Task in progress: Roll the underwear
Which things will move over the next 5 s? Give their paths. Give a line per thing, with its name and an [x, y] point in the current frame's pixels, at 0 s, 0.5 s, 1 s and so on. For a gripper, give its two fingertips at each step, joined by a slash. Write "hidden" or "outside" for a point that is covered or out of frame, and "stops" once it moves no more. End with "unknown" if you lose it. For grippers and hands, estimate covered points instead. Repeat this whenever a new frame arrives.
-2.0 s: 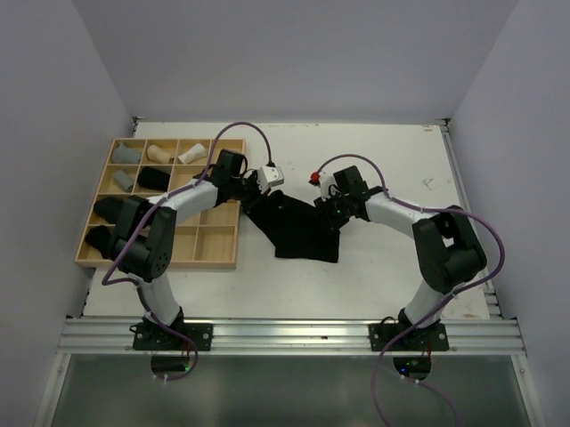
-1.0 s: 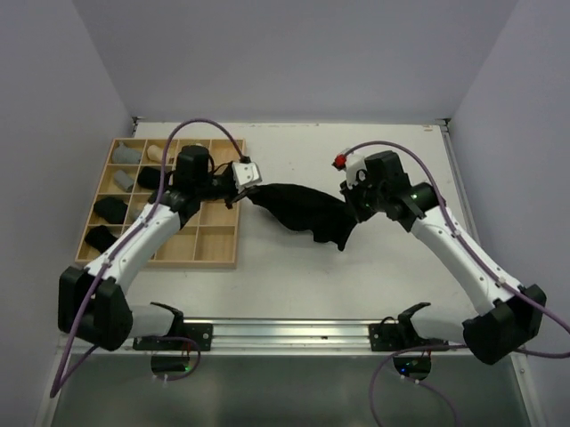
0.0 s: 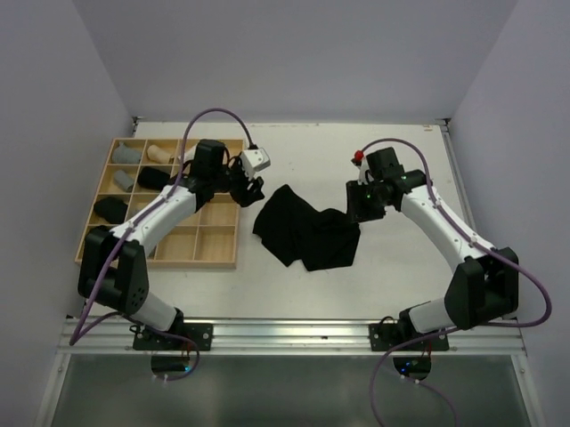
black underwear: [305, 231] [305, 231] [305, 231] [305, 231] [305, 231] [302, 226] [313, 209] [321, 191] [316, 220] [313, 237] [313, 237]
robot's left gripper: [255, 182]/[264, 196] [254, 208]/[261, 221] [253, 214]/[261, 226] [255, 215]/[262, 228] [256, 216]/[263, 228] [259, 221]/[259, 221] [253, 214]/[253, 214] [279, 143]/[279, 143] [253, 220]/[260, 231] [258, 180]/[273, 198] [256, 192]/[268, 200]
robot's right gripper: [347, 221]/[357, 220] [335, 255]/[346, 255] [342, 254]/[351, 254] [342, 249]/[350, 248] [343, 256]/[350, 255] [351, 247]/[351, 247] [366, 243]/[366, 243] [377, 158]/[377, 158] [364, 239]/[385, 243] [360, 217]/[370, 218] [356, 207]/[371, 207]

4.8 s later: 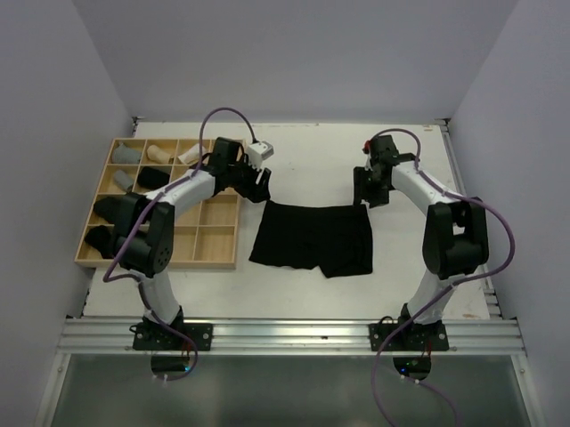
black underwear: [313, 237] [313, 237] [313, 237] [314, 229] [318, 228] [322, 227] [319, 218] [317, 213] [317, 213] [315, 216] [314, 217]
robot's left gripper: [257, 188]/[269, 197] [260, 198]/[270, 204] [265, 201]/[269, 204] [268, 197]/[268, 197] [269, 149]/[269, 149] [258, 192]/[258, 192] [277, 196]/[277, 196] [274, 156]/[284, 164] [266, 205]/[273, 210] [278, 191]/[284, 195] [277, 181]/[285, 190]
robot's right gripper: [355, 205]/[370, 206] [358, 205]/[372, 206] [359, 209]/[361, 209] [361, 198]/[361, 199] [379, 148]/[379, 148] [382, 186]/[382, 186] [372, 214]/[372, 214] [370, 190]/[379, 191] [360, 201]/[360, 201] [351, 245]/[351, 245] [330, 215]/[330, 215]

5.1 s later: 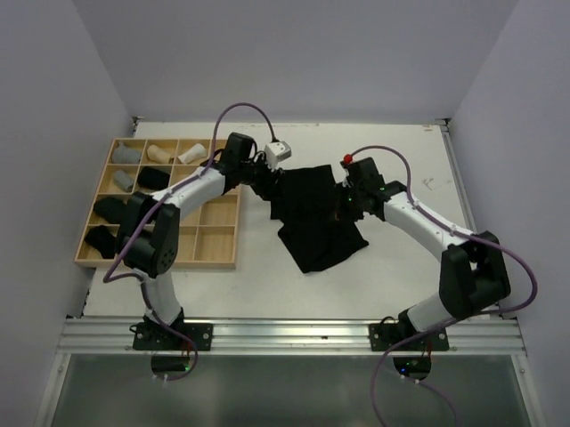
black underwear: [314, 217] [315, 222] [315, 230] [315, 230] [315, 230] [315, 230] [315, 230] [315, 230] [315, 230] [317, 215] [321, 208]
robot's left gripper: [277, 187]/[284, 196] [290, 236]/[294, 244] [284, 231]/[287, 241] [278, 168]/[286, 178] [284, 170]/[293, 177] [286, 169]/[294, 174] [291, 174]/[297, 178] [293, 176]/[297, 178] [295, 179]/[295, 179] [295, 157]/[295, 157] [281, 183]/[281, 183]
robot's right gripper: [331, 219]/[331, 219] [338, 255]/[338, 255] [325, 260]/[326, 259] [344, 184]/[356, 188] [338, 179]/[352, 182] [339, 174]/[352, 175] [334, 179]/[344, 180] [337, 182]/[345, 183] [344, 187]/[344, 187] [350, 166]/[350, 166] [348, 194]/[348, 194]

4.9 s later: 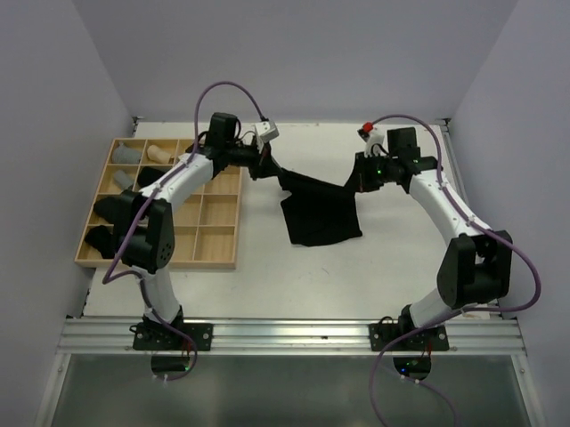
robot's left gripper: [283, 173]/[283, 173] [286, 203]/[286, 203] [286, 143]/[286, 143] [287, 200]/[287, 200] [286, 210]/[286, 210] [282, 224]/[284, 231] [296, 203]/[300, 214] [305, 219]/[307, 226] [302, 220]/[302, 220] [288, 228]/[288, 230] [288, 217]/[290, 228]
robot's right gripper: [346, 188]/[346, 188] [355, 191]/[355, 191] [352, 150]/[352, 150] [352, 191]/[352, 191] [351, 198]/[351, 198] [351, 204]/[359, 203] [352, 208]/[361, 207] [353, 225]/[362, 225] [356, 222]/[356, 222] [355, 215]/[356, 215] [344, 227]/[346, 227]

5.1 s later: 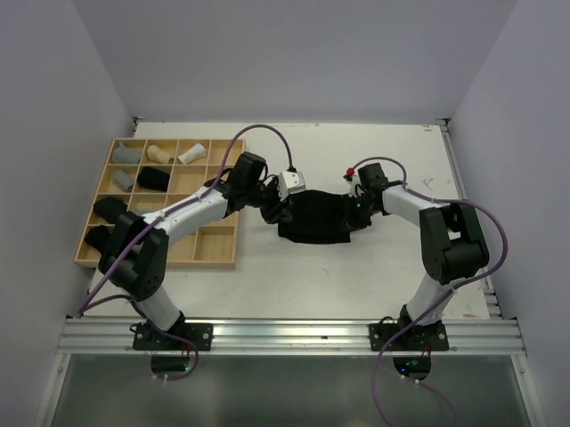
black underwear: [314, 216] [300, 238] [302, 240] [303, 245] [303, 248] [300, 249] [295, 244] [301, 234] [312, 221] [302, 226] [307, 233]
robot's left gripper: [288, 207]/[292, 218] [276, 202]/[281, 209] [277, 224]/[280, 229] [274, 236]/[278, 242] [307, 180]/[313, 190] [308, 210]/[312, 216] [301, 203]/[301, 204] [285, 169]/[298, 185] [267, 179]/[278, 200] [267, 197]/[273, 216] [285, 212]/[291, 222]
robot's right gripper: [339, 232]/[340, 232] [315, 224]/[321, 224] [322, 246]/[328, 246] [324, 253]/[329, 252] [328, 245]/[338, 244] [333, 262]/[342, 262] [328, 261]/[334, 262] [344, 224]/[351, 224] [312, 209]/[317, 211] [296, 246]/[299, 248] [303, 217]/[308, 220]

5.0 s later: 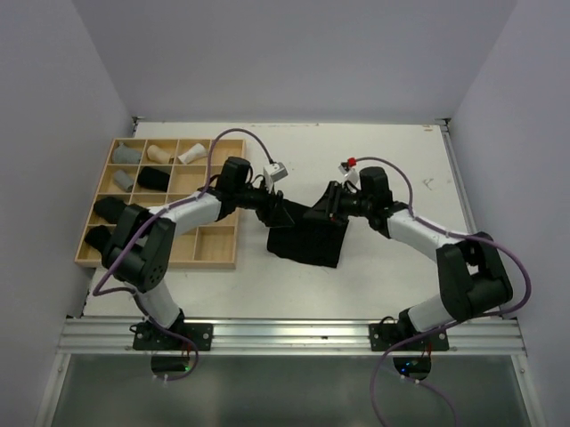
robot's left gripper: [287, 213]/[293, 223] [299, 227]/[304, 230] [298, 213]/[303, 221] [279, 226]/[276, 246] [280, 235]/[273, 254] [275, 231]/[269, 250] [272, 227]/[267, 246] [275, 231]/[267, 249] [281, 241]/[274, 252] [274, 246]/[274, 246] [267, 238]/[267, 238]
robot's right gripper: [305, 216]/[310, 218] [319, 238]/[322, 242] [327, 232]/[330, 233] [331, 244]/[340, 242] [325, 265]/[336, 257] [337, 265]/[344, 252] [337, 273]/[342, 260] [340, 267]/[340, 266] [340, 266]/[340, 265] [338, 268]/[338, 267] [324, 275]/[325, 275]

